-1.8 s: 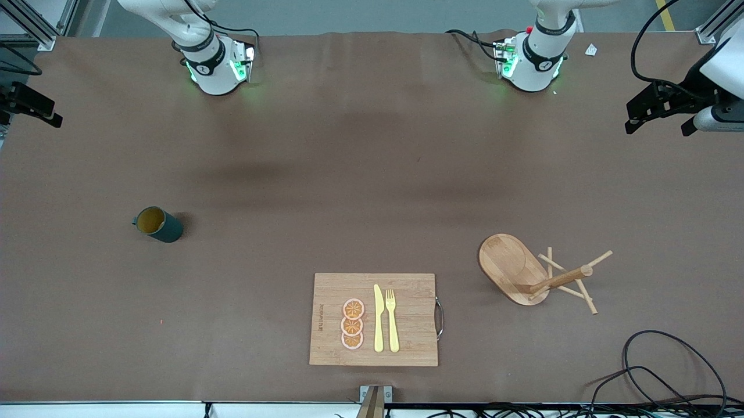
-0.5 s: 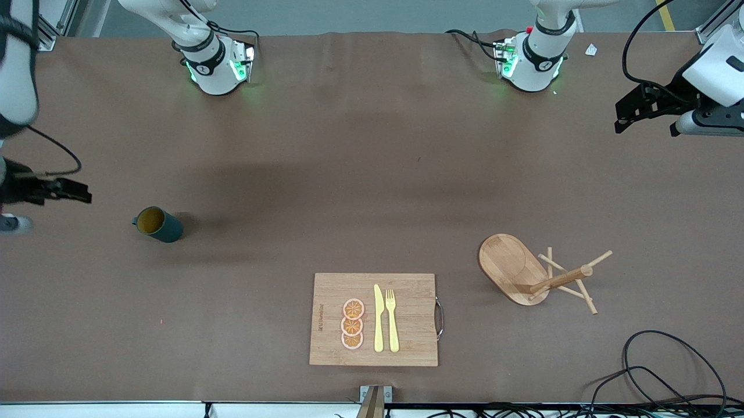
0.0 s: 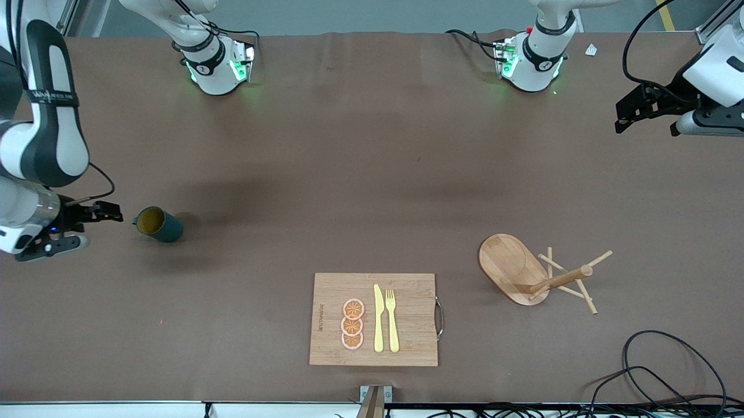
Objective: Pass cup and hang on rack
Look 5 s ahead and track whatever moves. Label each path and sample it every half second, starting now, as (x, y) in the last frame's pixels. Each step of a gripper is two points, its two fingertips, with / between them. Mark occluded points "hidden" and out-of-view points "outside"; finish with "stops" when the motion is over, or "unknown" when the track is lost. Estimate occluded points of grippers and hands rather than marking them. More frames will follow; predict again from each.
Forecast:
dark teal mug: (158, 224) (158, 224) (163, 223) (180, 218) (255, 203) (336, 199) (369, 207) stops
robot's left gripper: (618, 130)/(670, 132) (620, 130)/(671, 133) (621, 130)/(672, 132) (625, 131)/(676, 132) (626, 131)/(677, 132) (627, 130)/(679, 132) (628, 130)/(679, 131) (628, 130)/(679, 132) (618, 136)/(669, 138) (577, 152)/(624, 154) (490, 175)/(534, 172)
robot's right gripper: (81, 228)/(117, 218) (119, 227)/(149, 216) (140, 226)/(156, 220) (156, 222)/(157, 222) (238, 204)/(240, 204) (336, 192)/(337, 192) (356, 205)/(357, 206) (357, 206)/(361, 206) (347, 203)/(369, 207) (258, 208)/(295, 209) (131, 214)/(171, 217)

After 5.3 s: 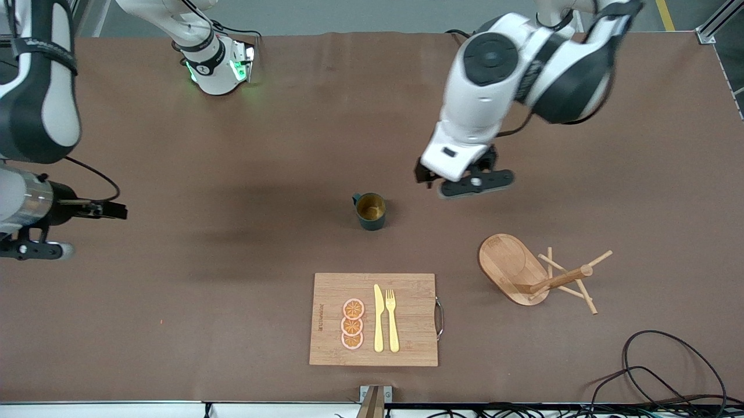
dark teal mug: (370, 211) (370, 211) (370, 211) (370, 211) (370, 211) (370, 211) (371, 211) (372, 211) (366, 209) (373, 212) (399, 220)
robot's left gripper: (430, 184)/(471, 177) (374, 189)/(409, 179) (347, 196)/(378, 183) (341, 198)/(368, 183) (345, 201)/(369, 186) (352, 207)/(372, 194) (358, 208)/(372, 198) (358, 206)/(368, 200) (353, 204)/(358, 201) (352, 206)/(358, 202) (375, 208)/(381, 203)
robot's right gripper: (81, 212)/(123, 214) (51, 206)/(93, 209) (59, 207)/(102, 208) (26, 192)/(72, 195) (6, 163)/(53, 167) outside/(45, 146) outside/(39, 135) outside/(45, 133) outside/(45, 133) outside/(47, 133) (4, 130)/(54, 133)

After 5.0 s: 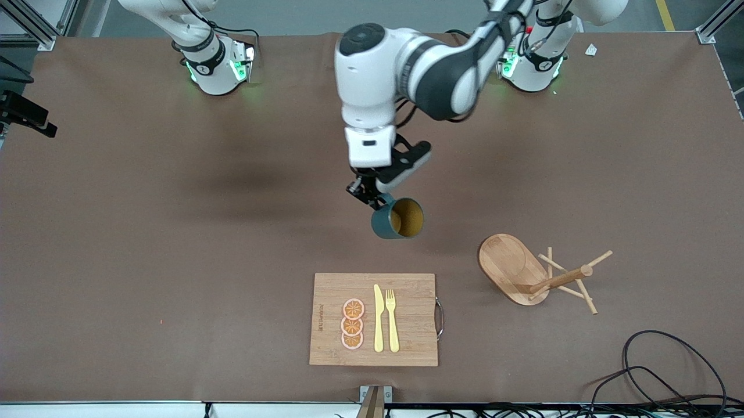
dark teal mug: (396, 218) (430, 239) (463, 254) (486, 253) (508, 252) (527, 252) (536, 257) (544, 262) stops
robot's left gripper: (373, 207)/(379, 202) (410, 224)/(416, 218) (449, 243)/(452, 236) (487, 243)/(489, 235) (506, 242)/(508, 234) (527, 241)/(529, 234) (539, 245)/(541, 238) (548, 251)/(549, 244) (548, 255)/(549, 248) (548, 262)/(549, 245) (559, 261)/(561, 232)
robot's right gripper: (3, 130)/(53, 133) (20, 130)/(69, 133) (16, 129)/(65, 132) (10, 129)/(59, 131) stops

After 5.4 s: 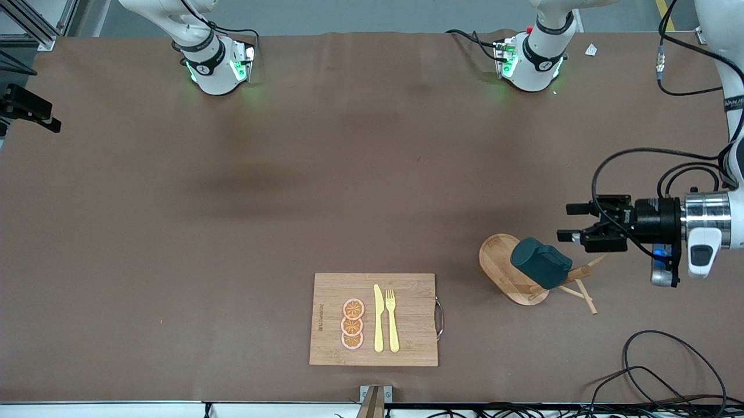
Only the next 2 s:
robot's left gripper: (558, 235)/(566, 210) (551, 212)/(570, 193) (571, 191)/(613, 181) (610, 172)/(659, 167) (611, 144)/(660, 141)

